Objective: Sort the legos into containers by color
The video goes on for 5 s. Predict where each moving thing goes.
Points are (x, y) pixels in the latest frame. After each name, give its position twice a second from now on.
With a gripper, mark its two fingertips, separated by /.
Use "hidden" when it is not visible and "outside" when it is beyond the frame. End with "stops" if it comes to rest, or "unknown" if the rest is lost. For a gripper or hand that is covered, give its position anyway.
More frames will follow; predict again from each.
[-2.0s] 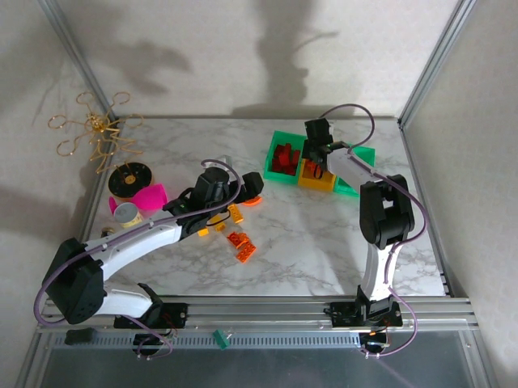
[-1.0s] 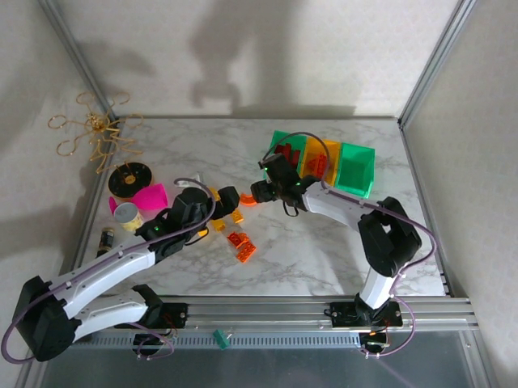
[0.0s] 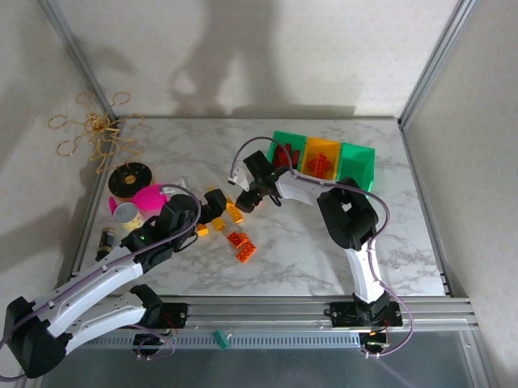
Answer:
curved orange lego piece: (252, 200) (253, 200) (257, 201) (266, 175) (307, 164) (319, 164) hidden (319, 164) stops
robot's left gripper: (193, 203)/(218, 192) (192, 203)/(217, 193) (192, 203)/(217, 192) (194, 204)/(219, 194) (218, 202)/(243, 195) (226, 196)/(251, 190) (218, 193)/(243, 186) (197, 209)/(222, 200) (188, 219)/(212, 207) stops
robot's right gripper: (240, 204)/(250, 186) (241, 203)/(247, 191) (245, 203)/(248, 196) (255, 178)/(261, 172) (304, 155)/(313, 154) (310, 148)/(325, 148) (290, 158)/(310, 157) (256, 199)/(277, 194) (232, 234)/(254, 225) (236, 236)/(250, 232) (239, 236)/(247, 234)

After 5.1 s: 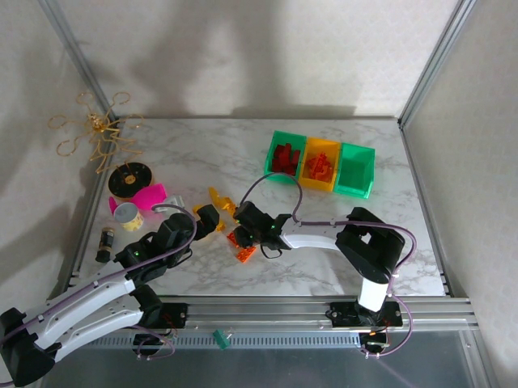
dark orange lego brick: (235, 239) (237, 238) (237, 238) (237, 238) (237, 238) (237, 238) (237, 238) hidden hidden hidden (263, 196)
robot's left gripper: (187, 220)/(211, 208) (187, 221)/(212, 209) (194, 216)/(219, 205) (217, 197)/(242, 188) (221, 191)/(247, 183) (206, 200)/(231, 191) (189, 219)/(212, 207) (184, 220)/(208, 208) (184, 221)/(208, 208) (187, 220)/(211, 208) (205, 208)/(230, 198)
robot's right gripper: (240, 236)/(246, 234) (244, 234)/(248, 234) (260, 212)/(263, 211) (314, 156)/(318, 157) (313, 142)/(324, 144) (273, 175)/(288, 174) (235, 229)/(252, 220) (230, 244)/(246, 233) (235, 238)/(243, 233) (236, 228)/(243, 224) (271, 187)/(279, 186)

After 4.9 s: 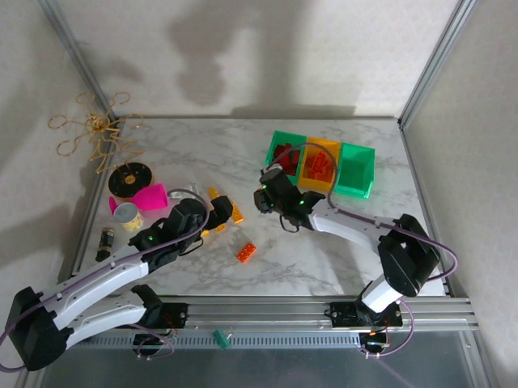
dark orange lego brick: (263, 196) hidden (319, 168) hidden hidden (319, 168) stops
robot's left gripper: (201, 211)/(225, 200) (223, 197)/(247, 189) (232, 192)/(256, 185) (233, 191)/(257, 184) (221, 194)/(245, 187) (201, 213)/(226, 203) (191, 221)/(215, 209) (189, 222)/(212, 209) (184, 222)/(207, 209) (184, 222)/(207, 209) (188, 218)/(211, 206)
robot's right gripper: (260, 196)/(268, 195) (308, 162)/(316, 163) (321, 152)/(331, 155) (314, 149)/(333, 153) (281, 171)/(305, 171) (256, 221)/(282, 217) (243, 252)/(267, 248) (232, 256)/(253, 251) (230, 252)/(245, 247) (236, 255)/(243, 251) (254, 224)/(262, 223)

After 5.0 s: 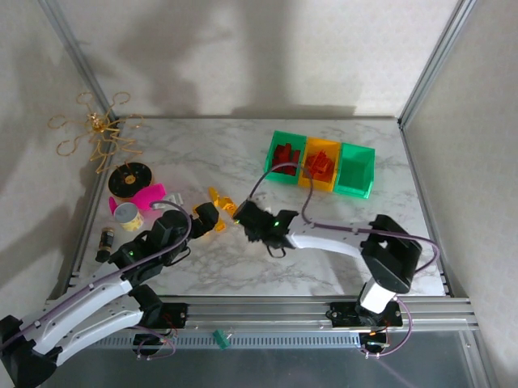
robot's left gripper: (188, 218)/(211, 206) (211, 203)/(235, 194) (222, 194)/(246, 186) (217, 192)/(241, 184) (195, 206)/(219, 196) (183, 216)/(207, 203) (184, 218)/(208, 205) (185, 217)/(209, 204) (198, 203)/(223, 192) (227, 190)/(252, 183) (235, 186)/(260, 180)
robot's right gripper: (254, 226)/(261, 224) (311, 167)/(318, 168) (312, 145)/(326, 148) (294, 160)/(313, 161) (250, 196)/(272, 192) (232, 222)/(253, 215) (230, 218)/(244, 212) (233, 216)/(240, 212) (252, 206)/(260, 204) (322, 174)/(330, 176) (353, 160)/(361, 164)

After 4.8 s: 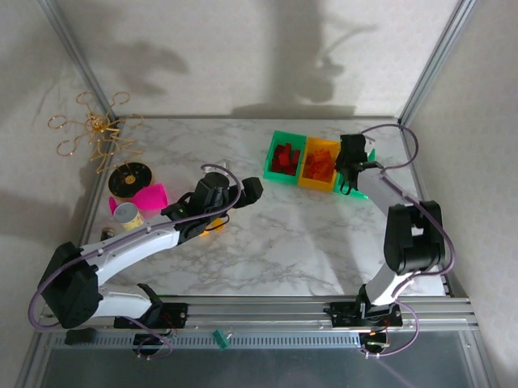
small yellow lego brick: hidden hidden hidden hidden (227, 203) hidden hidden hidden hidden hidden (349, 166)
robot's left gripper: (233, 189)/(258, 182) (236, 183)/(261, 177) (229, 182)/(254, 177) (206, 198)/(231, 189) (191, 206)/(215, 194) (185, 206)/(209, 193) (185, 206)/(209, 193) (186, 206)/(210, 193) (204, 203)/(229, 194) (231, 197)/(257, 193) (240, 195)/(266, 192)
robot's right gripper: (347, 162)/(355, 165) (351, 152)/(365, 159) (314, 159)/(335, 164) (264, 186)/(288, 185) (239, 208)/(261, 203) (223, 203)/(239, 197) (219, 205)/(230, 200) (226, 209)/(235, 205) (258, 191)/(267, 189) (325, 162)/(335, 165) (351, 155)/(361, 161)

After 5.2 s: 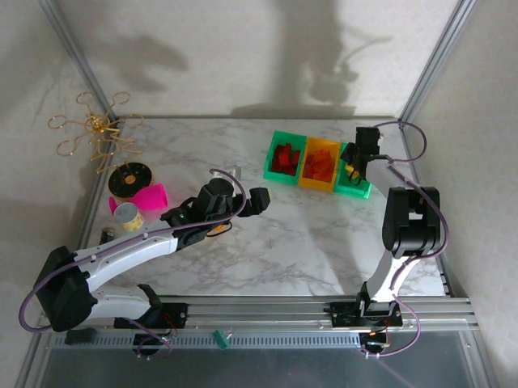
narrow yellow lego piece: hidden hidden hidden hidden (215, 195) hidden (220, 190) (249, 178) (295, 166) hidden hidden
robot's left gripper: (240, 194)/(266, 192) (235, 189)/(262, 186) (218, 195)/(244, 190) (194, 210)/(220, 200) (184, 212)/(209, 200) (184, 213)/(209, 201) (185, 212)/(210, 200) (195, 210)/(221, 200) (230, 207)/(256, 204) (247, 203)/(273, 202) (245, 199)/(271, 198)
robot's right gripper: (350, 153)/(362, 160) (336, 147)/(351, 154) (287, 168)/(307, 170) (235, 201)/(255, 195) (211, 195)/(229, 189) (212, 198)/(224, 194) (217, 197)/(222, 195) (246, 183)/(250, 182) (309, 168)/(314, 170) (352, 168)/(356, 171) (350, 169)/(360, 174)

